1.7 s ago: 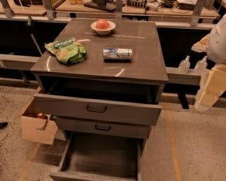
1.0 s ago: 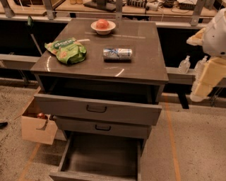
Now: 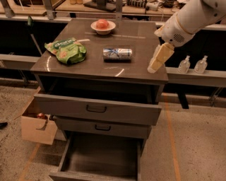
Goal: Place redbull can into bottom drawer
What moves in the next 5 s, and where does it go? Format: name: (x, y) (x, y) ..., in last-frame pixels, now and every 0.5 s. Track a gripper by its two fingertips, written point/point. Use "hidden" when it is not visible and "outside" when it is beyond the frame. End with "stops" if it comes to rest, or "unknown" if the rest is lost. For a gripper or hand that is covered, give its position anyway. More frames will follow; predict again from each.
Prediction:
silver and blue Red Bull can: (118, 54) (118, 54) (118, 54) (118, 54) (118, 54) (119, 53) (125, 48) (131, 40) (138, 55) (143, 83) (144, 98)
robot gripper: (151, 71)/(154, 57) (148, 69)/(152, 55) (142, 67)/(145, 54) (133, 66)/(135, 54) (126, 65)/(128, 52) (125, 62)/(126, 49) (132, 57)/(133, 45) (140, 51)/(141, 38) (147, 67)/(148, 52) (153, 94)/(153, 78) (153, 108)/(153, 93)

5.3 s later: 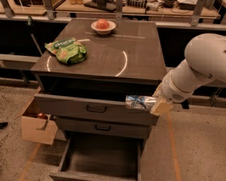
silver and blue Red Bull can: (144, 104) (139, 110) (130, 123) (118, 141) (106, 158) (100, 158) (102, 157) (106, 154) (111, 151) (116, 152) (121, 154)
robot gripper: (152, 113)/(151, 99) (148, 121)/(148, 105) (137, 136)/(139, 119) (124, 154)/(128, 138) (111, 172)/(116, 156) (104, 170)/(109, 156) (105, 169)/(111, 155) (109, 165)/(115, 153) (113, 162)/(119, 151) (117, 162)/(123, 153) (121, 163)/(127, 154)

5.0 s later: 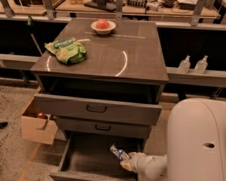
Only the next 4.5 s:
silver and blue Red Bull can: (121, 154) (115, 159) (112, 159) (111, 158) (110, 157) (107, 158) (103, 156) (103, 159) (105, 161) (107, 163)
robot gripper: (121, 163)/(127, 154) (117, 169)/(122, 159) (114, 169)/(119, 158) (112, 167)/(118, 156) (112, 165)/(117, 154) (109, 166)/(114, 155) (106, 164)/(111, 153) (105, 165)/(110, 150) (107, 171)/(117, 146) (108, 174)/(122, 144)

